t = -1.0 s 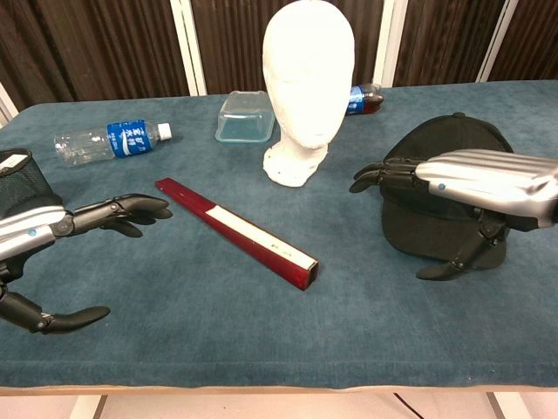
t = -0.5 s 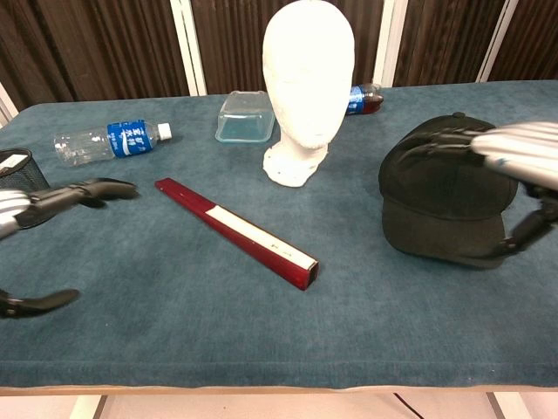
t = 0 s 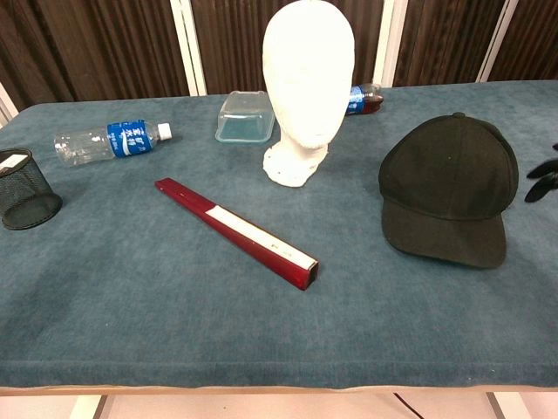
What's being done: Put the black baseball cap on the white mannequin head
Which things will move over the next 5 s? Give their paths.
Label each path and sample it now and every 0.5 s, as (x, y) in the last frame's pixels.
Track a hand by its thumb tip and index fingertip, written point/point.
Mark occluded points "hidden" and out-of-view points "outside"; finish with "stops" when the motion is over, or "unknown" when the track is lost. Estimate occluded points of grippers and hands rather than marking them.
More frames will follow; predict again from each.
black baseball cap: (448, 189) (448, 189) (447, 189) (446, 168) (456, 142) (484, 89) (480, 18) (382, 2) (335, 3) (323, 14) (318, 29)
right robot hand: (556, 284)/(525, 201) (493, 277)/(478, 220) (469, 270)/(459, 217) (466, 234)/(463, 206) (481, 192)/(480, 181) outside outside outside outside (338, 33)/(326, 3) (342, 54)/(319, 5)

